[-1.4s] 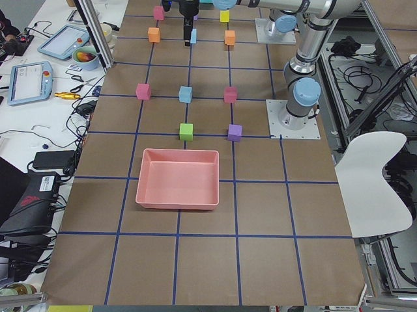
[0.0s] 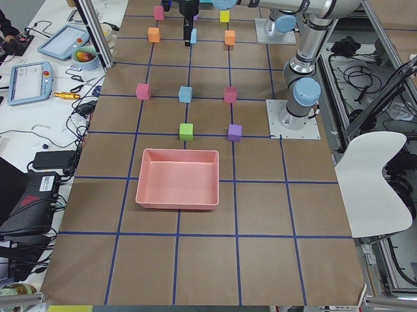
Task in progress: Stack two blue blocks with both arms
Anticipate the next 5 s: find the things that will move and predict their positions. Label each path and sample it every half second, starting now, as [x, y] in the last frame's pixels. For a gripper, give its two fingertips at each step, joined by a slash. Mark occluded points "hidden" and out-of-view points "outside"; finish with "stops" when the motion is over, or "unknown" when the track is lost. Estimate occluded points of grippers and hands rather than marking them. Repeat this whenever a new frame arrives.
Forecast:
light blue block: [191, 36] [191, 36] [191, 36] [191, 36] hidden hidden [181, 31] hidden hidden hidden hidden
robot's left gripper: [188, 47]/[189, 34] [188, 47]/[189, 34] [188, 49]/[190, 35] [186, 61]/[187, 48] [187, 82]/[188, 70] [186, 92]/[187, 79] [184, 98]/[186, 86] [185, 98]/[187, 86] [187, 98]/[189, 86] [187, 99]/[189, 88] [186, 97]/[188, 90]
robot's right gripper: outside [197, 12]/[198, 3] [194, 28]/[195, 19] [191, 35]/[192, 26] [191, 39]/[193, 31] [191, 39]/[192, 34] [182, 35]/[183, 30] [181, 50]/[182, 44] [184, 61]/[186, 55] [182, 64]/[183, 59] [182, 66]/[184, 60]

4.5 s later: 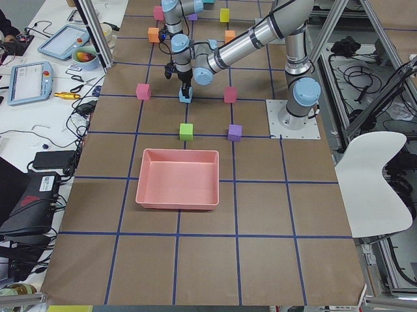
light blue block: [186, 94] [184, 93] [180, 88] [176, 81] [179, 65] [181, 54] stops
robot's left gripper: [187, 99]/[189, 88] [187, 97]/[188, 90] [183, 94]/[184, 88] [177, 83]/[178, 77] [178, 65]/[178, 59] [182, 56]/[182, 50] [182, 55]/[182, 49] [183, 58]/[184, 52] [183, 59]/[184, 49] [178, 53]/[179, 41] [177, 52]/[180, 39]
robot's right gripper: [182, 64]/[183, 59] [182, 66]/[184, 60] [181, 65]/[183, 56] [173, 42]/[177, 34] [182, 9]/[184, 1] outside outside outside outside stops

